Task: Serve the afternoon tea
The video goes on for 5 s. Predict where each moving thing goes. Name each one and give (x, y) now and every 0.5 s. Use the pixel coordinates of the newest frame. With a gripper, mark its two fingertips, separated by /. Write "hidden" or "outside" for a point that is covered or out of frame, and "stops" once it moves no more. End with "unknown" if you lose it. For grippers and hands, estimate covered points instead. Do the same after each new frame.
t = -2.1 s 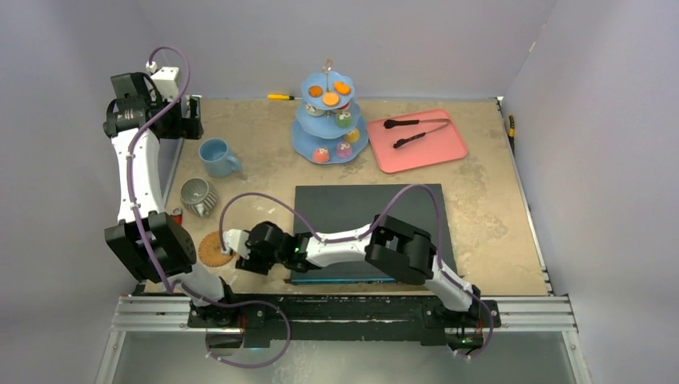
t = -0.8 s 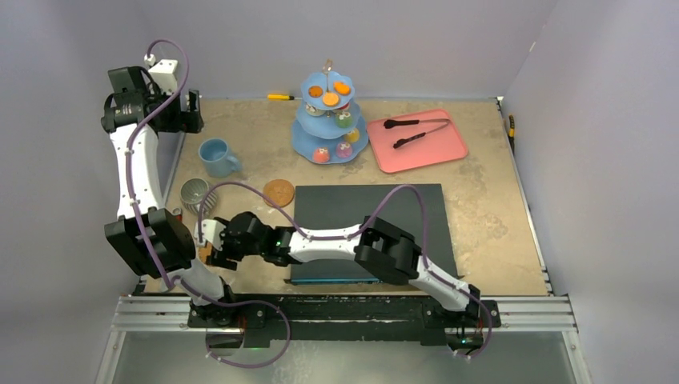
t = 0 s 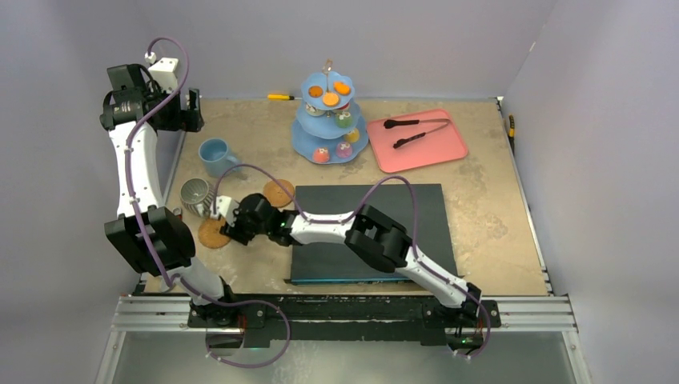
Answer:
round woven coaster: (215, 232) (220, 227) (219, 225) hidden hidden hidden hidden (243, 206) (235, 211) stops
robot's left gripper: (169, 119)/(203, 122) (170, 118)/(204, 122) (170, 117)/(204, 121) (165, 106)/(200, 110) (165, 107)/(200, 110) (165, 107)/(200, 110) (165, 107)/(200, 110) (167, 107)/(201, 110) (166, 107)/(201, 110) (169, 110)/(203, 113) (187, 142)/(207, 143)
robot's right gripper: (229, 235)/(233, 221) (235, 230)/(241, 213) (203, 243)/(209, 221) (212, 248)/(216, 231) (240, 225)/(246, 210) (225, 223)/(232, 208) (233, 210)/(240, 195) (243, 217)/(250, 205) (234, 225)/(240, 212) (242, 191)/(252, 175) (247, 172)/(259, 155)

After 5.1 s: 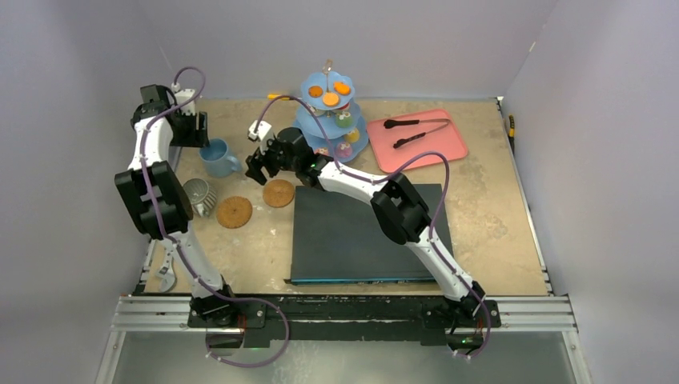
blue mug: (219, 158) (220, 158) (229, 158) (246, 161) (247, 161) (247, 161) (247, 161) (248, 159) (250, 157) (251, 145) (258, 173)
robot's left gripper: (190, 144)/(209, 145) (205, 149)/(208, 149) (217, 150)/(219, 150) (235, 152)/(237, 152) (217, 139)/(237, 140) (191, 129)/(216, 130) (178, 129)/(204, 129) (176, 132)/(202, 132) (175, 132)/(201, 132) stops
robot's right gripper: (247, 173)/(259, 155) (245, 172)/(258, 152) (248, 175)/(261, 154) (261, 186)/(274, 166) (263, 175)/(276, 155) (258, 168)/(270, 149) (263, 169)/(268, 160) (263, 164)/(265, 161) (265, 163)/(267, 160) (265, 152)/(267, 148) (273, 179)/(276, 175)

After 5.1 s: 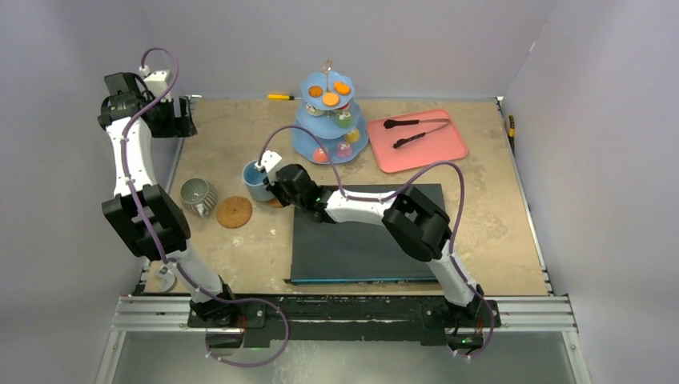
blue mug: (260, 180) (272, 179) (269, 183) (272, 184) (272, 184) hidden (275, 182) stops
robot's left gripper: (169, 132)/(196, 131) (169, 131)/(196, 130) (170, 130)/(197, 130) (169, 129)/(196, 129) (169, 130)/(197, 130) (180, 155)/(202, 157) (186, 175)/(197, 177) (191, 180)/(196, 181) (195, 187)/(199, 188) (188, 173)/(203, 177) (183, 164)/(199, 168)
robot's right gripper: (274, 187)/(277, 184) (283, 187)/(286, 185) (280, 193)/(284, 190) (281, 195)/(285, 193) (264, 200)/(289, 189) (227, 181)/(253, 166) (221, 216)/(239, 196) (223, 216)/(241, 195) (211, 208)/(226, 186) (225, 213)/(236, 193) (218, 204)/(227, 187)

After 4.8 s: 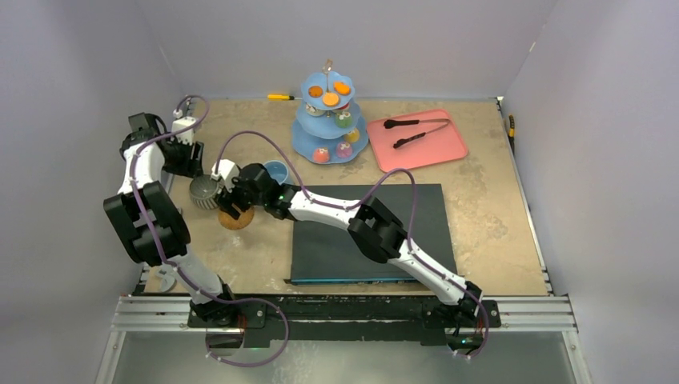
grey ribbed mug: (208, 192) (208, 192) (207, 190) (207, 188) (218, 195) (230, 200) (231, 203) stops
robot's left gripper: (187, 169)/(203, 173) (170, 154)/(189, 157) (165, 155)/(185, 156) (154, 157)/(174, 158) (154, 158)/(174, 157) (157, 158)/(180, 157) (168, 154)/(190, 153) (167, 153)/(191, 152) (169, 153)/(193, 151) (189, 151)/(214, 150) (214, 148)/(241, 149)
robot's right gripper: (221, 208)/(232, 189) (221, 205)/(228, 193) (223, 200)/(225, 197) (220, 194)/(222, 190) (235, 203)/(238, 199) (247, 209)/(249, 205) (248, 214)/(250, 211) (246, 217)/(249, 213) (246, 219)/(248, 216) (235, 222)/(255, 198) (344, 149)/(375, 144)

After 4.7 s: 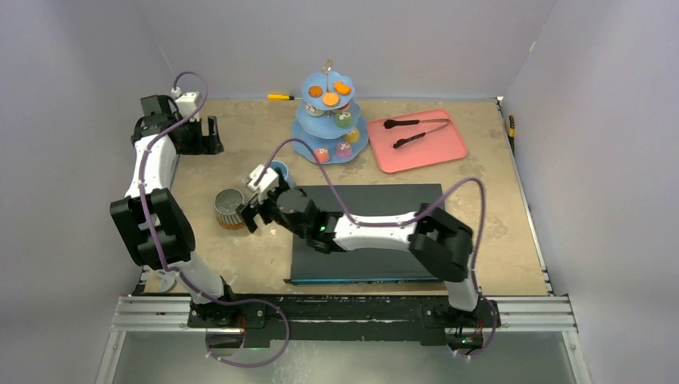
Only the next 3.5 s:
round woven coaster: (233, 213) (233, 213) (233, 214) (233, 223) (233, 227) (232, 226) hidden hidden
grey ribbed mug: (231, 207) (232, 207) (233, 209) (233, 217) stops
robot's left gripper: (197, 148)/(223, 148) (223, 161)/(250, 162) (236, 171)/(263, 173) (233, 176)/(261, 178) (227, 176)/(257, 177) (231, 176)/(261, 178) stops
robot's right gripper: (238, 207)/(261, 183) (415, 146)/(447, 154) (470, 166)/(495, 184) (466, 162)/(493, 178) (449, 157)/(478, 166) stops

